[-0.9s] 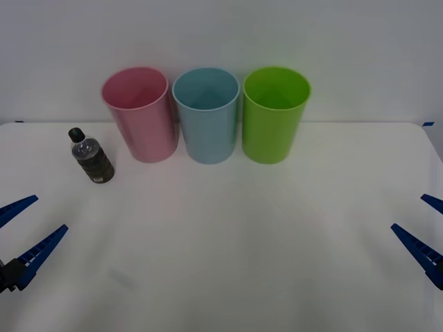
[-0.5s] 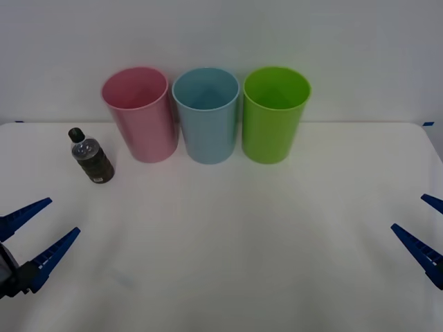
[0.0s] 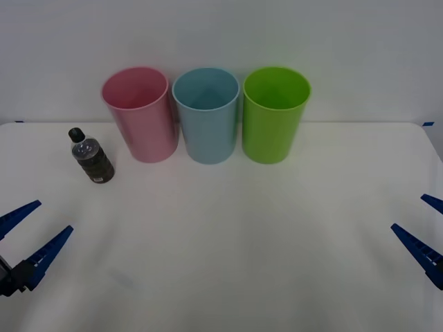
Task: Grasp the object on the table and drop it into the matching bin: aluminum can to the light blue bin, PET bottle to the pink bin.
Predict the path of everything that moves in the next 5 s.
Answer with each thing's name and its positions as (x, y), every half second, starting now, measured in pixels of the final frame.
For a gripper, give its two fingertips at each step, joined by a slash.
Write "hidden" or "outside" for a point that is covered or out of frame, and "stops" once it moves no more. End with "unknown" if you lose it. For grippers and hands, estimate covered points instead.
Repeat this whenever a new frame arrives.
PET bottle with black cap: (91, 156) (91, 156) (91, 156) (91, 156) (91, 156) (91, 156) (91, 156) (91, 156) (91, 156) (87, 154) (68, 144)
robot's left gripper: (69, 229)/(40, 205) (67, 221)/(30, 205) (71, 210)/(31, 198) (81, 197)/(42, 190) (92, 184)/(54, 180) (103, 170)/(65, 167) (107, 158)/(70, 154) (112, 155)/(76, 150) (110, 154)/(81, 150) (101, 152)/(93, 151) (88, 153)/(80, 151)

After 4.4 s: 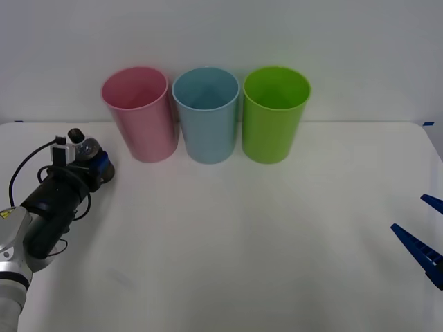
PET bottle with black cap: (91, 156) (72, 146) (53, 135) (35, 118) (31, 77) (52, 46) (84, 33) (108, 31) (118, 54) (129, 77) (137, 120)
robot's left gripper: (101, 153)/(93, 151) (91, 152)/(83, 150) (69, 146)/(60, 145) (45, 110)/(36, 109) (31, 66)/(23, 66) (61, 35)/(52, 35) (96, 28)/(87, 27) (117, 25)/(108, 23) (122, 28)/(113, 26) (133, 32)/(102, 24) (137, 41)/(98, 31)

